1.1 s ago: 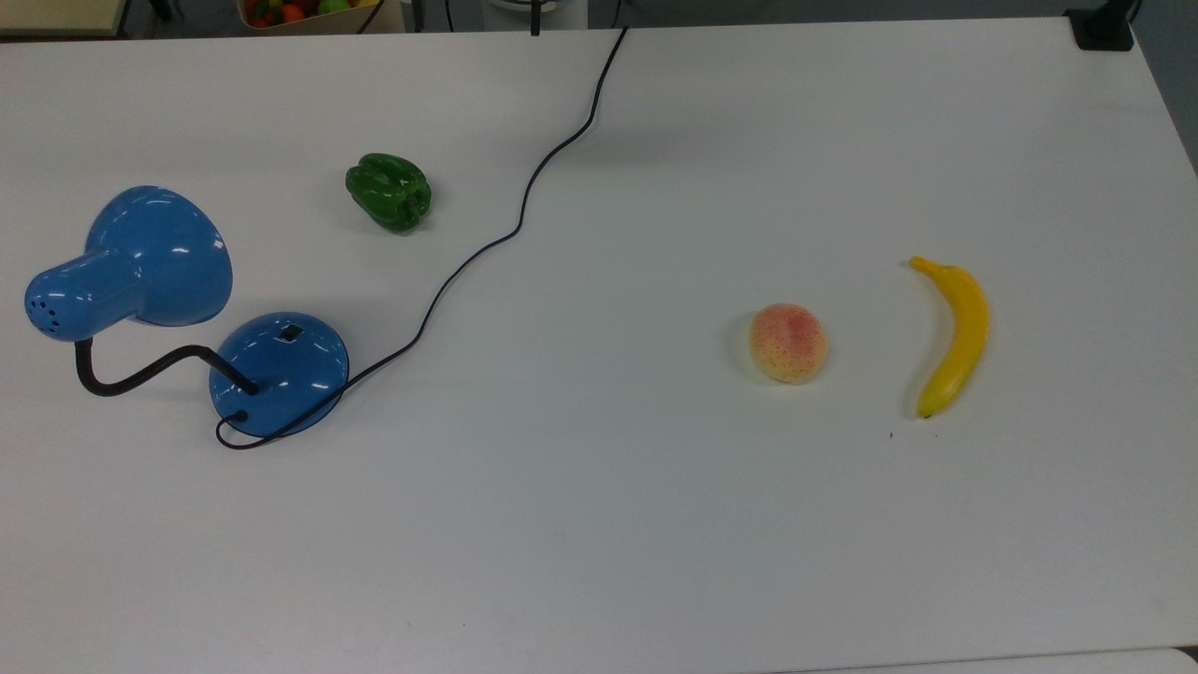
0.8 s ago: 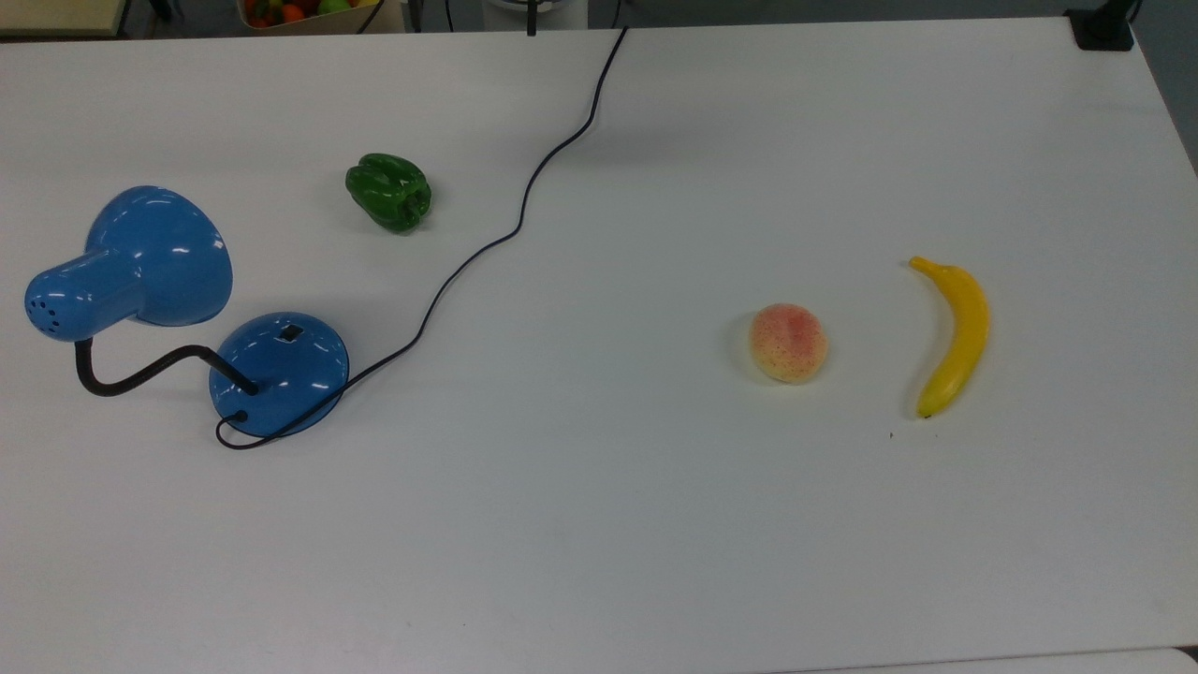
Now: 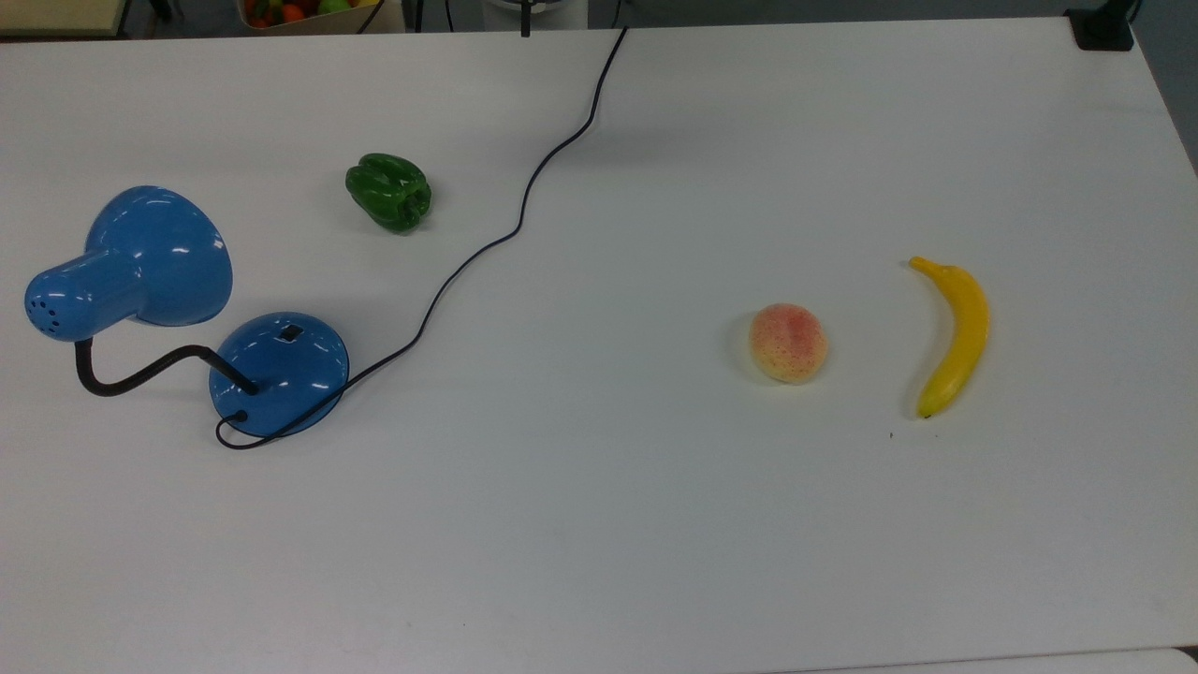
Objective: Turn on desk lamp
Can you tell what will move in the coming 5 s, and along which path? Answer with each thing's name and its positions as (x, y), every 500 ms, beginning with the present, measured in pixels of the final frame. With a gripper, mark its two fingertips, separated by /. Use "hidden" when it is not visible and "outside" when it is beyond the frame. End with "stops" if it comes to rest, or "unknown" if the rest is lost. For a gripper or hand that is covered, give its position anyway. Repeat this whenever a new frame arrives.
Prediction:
gripper: (415, 22)/(520, 29) (445, 43)/(496, 47) (471, 51)/(472, 51) (433, 97)/(434, 97) (403, 183)/(404, 183) (376, 228)/(377, 229) (346, 270)/(347, 270) (317, 300)/(318, 300) (290, 320)/(291, 320) (284, 332)/(284, 332) (283, 335)/(284, 335)

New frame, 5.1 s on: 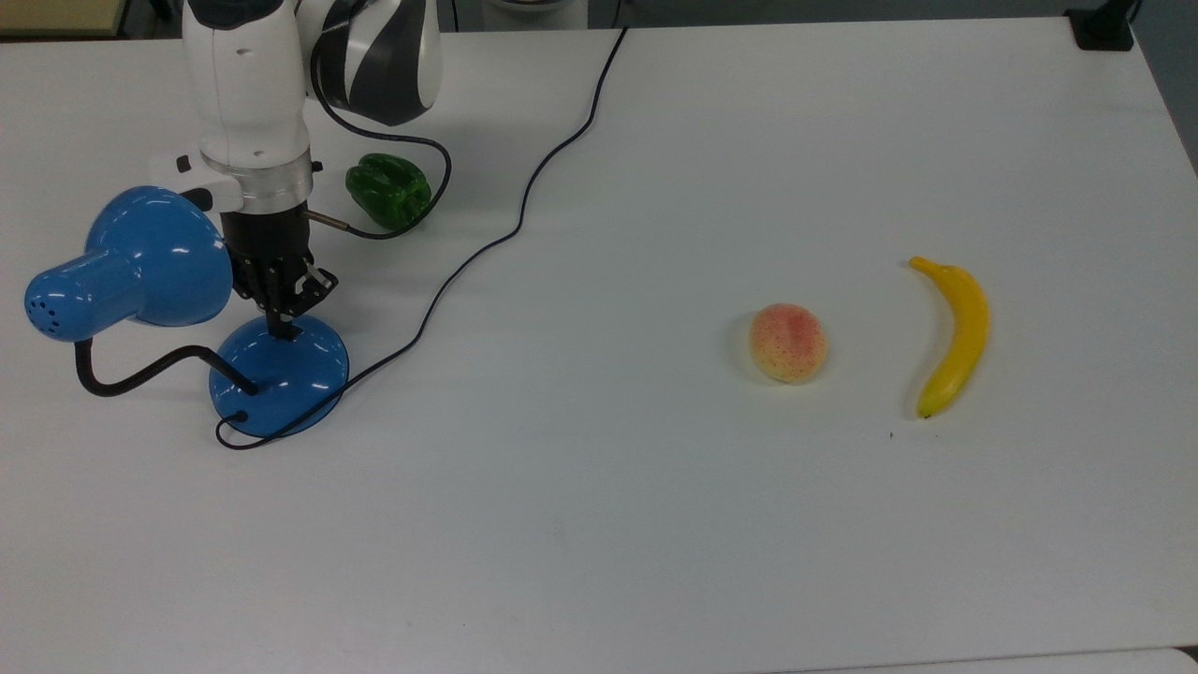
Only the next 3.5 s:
gripper: (283, 337)/(283, 337) (281, 340)/(282, 341) (280, 341)/(281, 341) (295, 323)/(295, 323) (356, 270)/(357, 270) (459, 169)/(460, 169) (485, 67)/(486, 67) (447, 38)/(499, 43)

